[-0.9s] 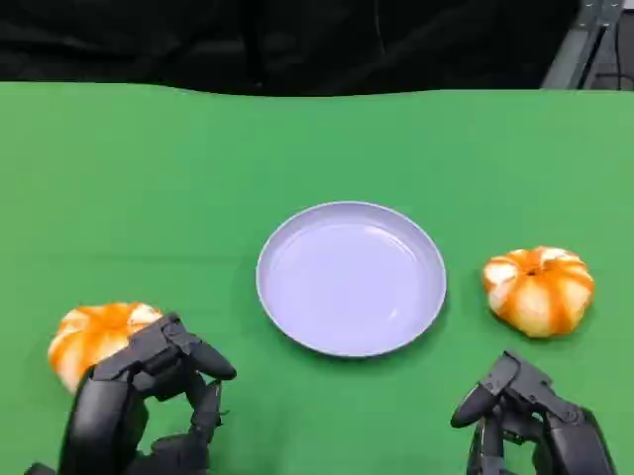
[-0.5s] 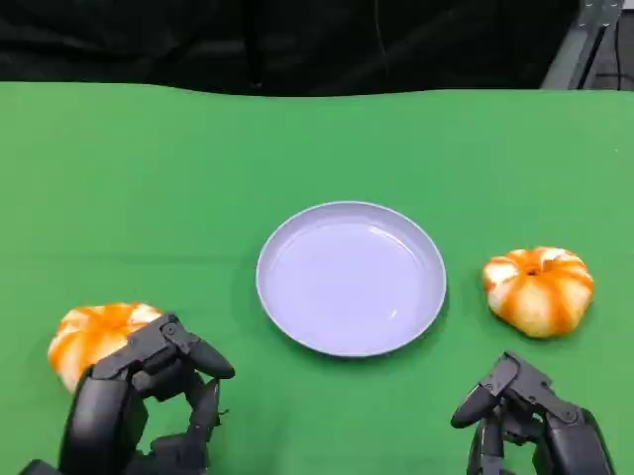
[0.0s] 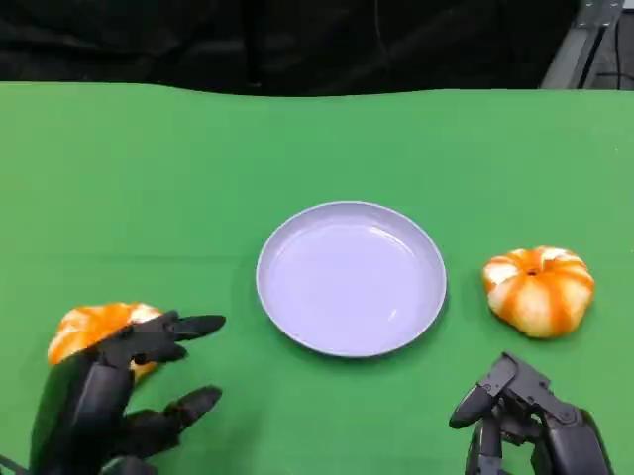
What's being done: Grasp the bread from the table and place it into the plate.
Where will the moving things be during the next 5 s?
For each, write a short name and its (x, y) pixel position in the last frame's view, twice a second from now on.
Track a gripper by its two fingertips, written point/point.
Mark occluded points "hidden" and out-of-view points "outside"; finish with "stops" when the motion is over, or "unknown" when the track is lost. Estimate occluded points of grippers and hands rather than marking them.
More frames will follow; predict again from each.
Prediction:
orange striped bread: (109, 348) (109, 348) (109, 348) (111, 344) (127, 309) (126, 297) (221, 247) (270, 237) (311, 249) (335, 279) (341, 300)
left gripper: (220, 392)/(225, 320) (157, 398)/(164, 288) (133, 384)/(154, 300) (126, 373)/(153, 305) (149, 340)/(174, 291) (151, 328)/(174, 288) (238, 290)/(265, 247) (285, 279)/(316, 241) (325, 287)/(356, 252) (348, 297)/(387, 232) (352, 291)/(394, 206)
right gripper: (480, 420)/(451, 425) (479, 418)/(449, 422) (479, 419)/(448, 423) (478, 419)/(448, 423) (477, 417)/(447, 420) (477, 417)/(447, 419) (463, 454)/(442, 411) (463, 467)/(444, 414) (462, 469)/(443, 417) stops

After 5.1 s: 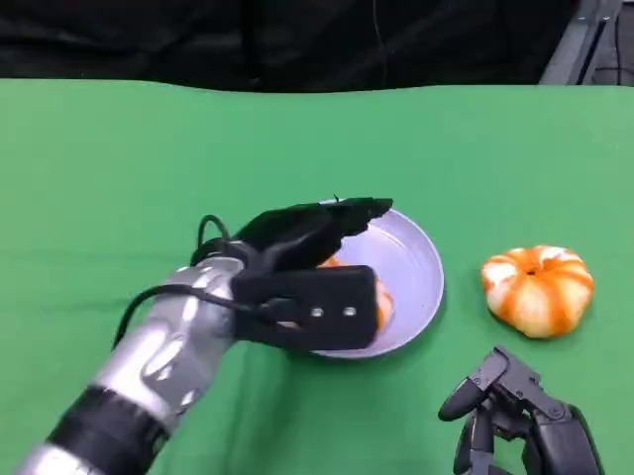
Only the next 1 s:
left gripper: (353, 287)/(392, 203) (319, 315)/(341, 243) (210, 376)/(236, 359)

